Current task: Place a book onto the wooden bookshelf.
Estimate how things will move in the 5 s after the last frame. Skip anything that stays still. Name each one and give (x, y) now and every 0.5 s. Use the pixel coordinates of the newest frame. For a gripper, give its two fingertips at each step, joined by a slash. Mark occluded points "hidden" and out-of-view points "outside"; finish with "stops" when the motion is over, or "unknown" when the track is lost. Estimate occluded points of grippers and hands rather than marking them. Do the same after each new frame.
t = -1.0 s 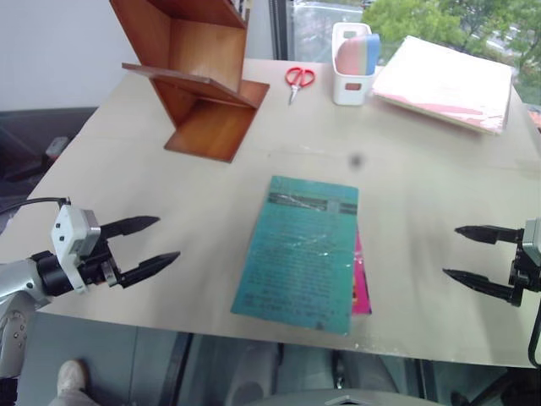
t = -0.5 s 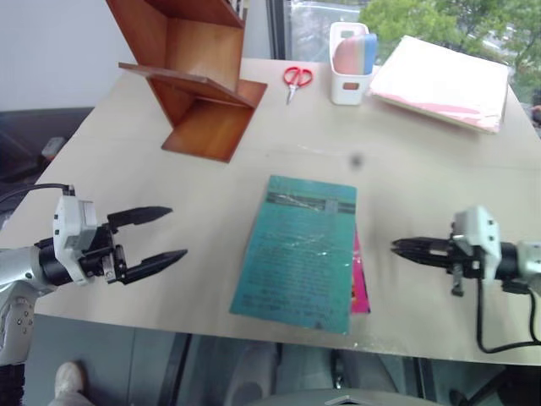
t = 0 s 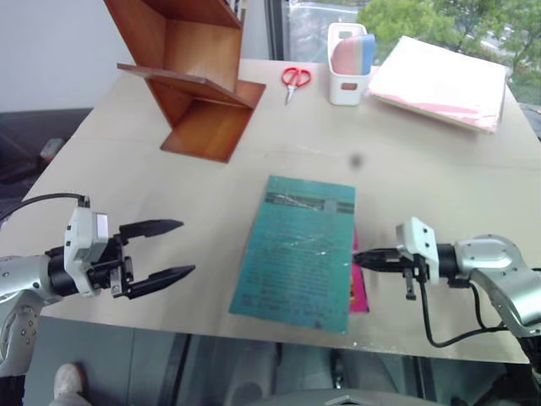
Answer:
teal book: (301, 251) (283, 245) (283, 245) (283, 245) (282, 244) (279, 239) (264, 199) (266, 38) (218, 25) (184, 65) (178, 69)
left gripper: (184, 223)/(196, 266) (179, 225)/(193, 268) (184, 220)/(201, 246) (206, 220)/(216, 237) (240, 218)/(236, 235) (247, 221)/(243, 230) (236, 193)/(233, 196) (243, 45)/(234, 39) (200, 33)/(195, 27) (166, 64)/(164, 58) (164, 72)/(162, 63)
right gripper: (353, 255)/(353, 260) (333, 253)/(333, 257) (354, 244)/(355, 249) (367, 233)/(366, 251) (370, 216)/(366, 261) (366, 216)/(361, 261) (367, 207)/(359, 250) (381, 161)/(366, 197) (424, 102)/(395, 135) (442, 115)/(412, 156) (442, 135)/(416, 177)

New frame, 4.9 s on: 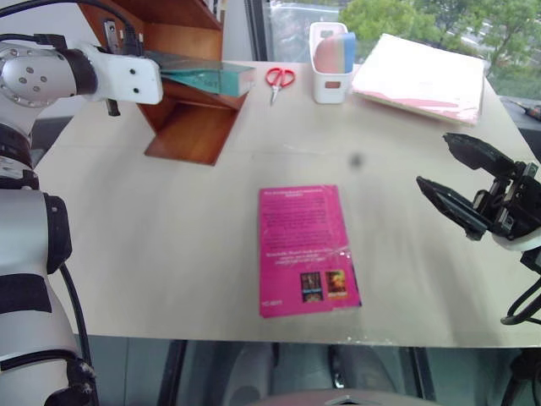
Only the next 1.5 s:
left gripper: (164, 73)/(162, 65) (163, 69)/(160, 57) (156, 86)/(139, 37) (209, 112)/(173, 57)
right gripper: (443, 135)/(417, 178) (440, 132)/(414, 175) (438, 129)/(412, 172) (419, 125)/(399, 161)

